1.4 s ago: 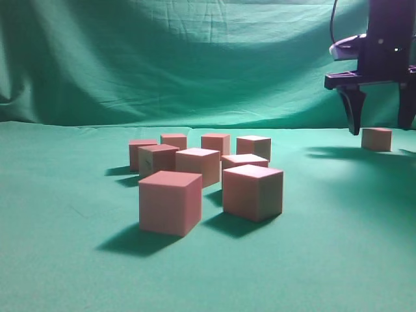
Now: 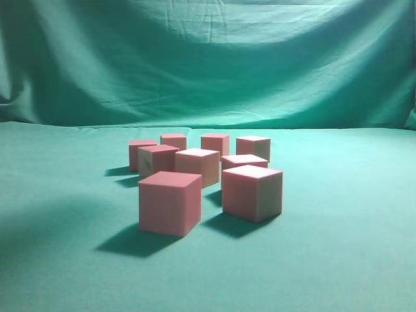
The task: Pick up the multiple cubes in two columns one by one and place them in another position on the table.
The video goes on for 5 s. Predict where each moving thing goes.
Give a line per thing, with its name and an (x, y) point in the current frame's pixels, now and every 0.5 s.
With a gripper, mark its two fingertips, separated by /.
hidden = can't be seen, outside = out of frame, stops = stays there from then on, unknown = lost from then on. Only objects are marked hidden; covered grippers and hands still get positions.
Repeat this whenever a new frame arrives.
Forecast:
pink cube: hidden (98, 58) (94, 117) (95, 175) (100, 186) stops
black robot gripper: outside (73, 60)/(126, 68) (71, 121)/(123, 121) (74, 182)/(122, 173) (80, 196)/(125, 182) (64, 187)/(126, 172) (25, 155)/(130, 138) outside outside outside outside

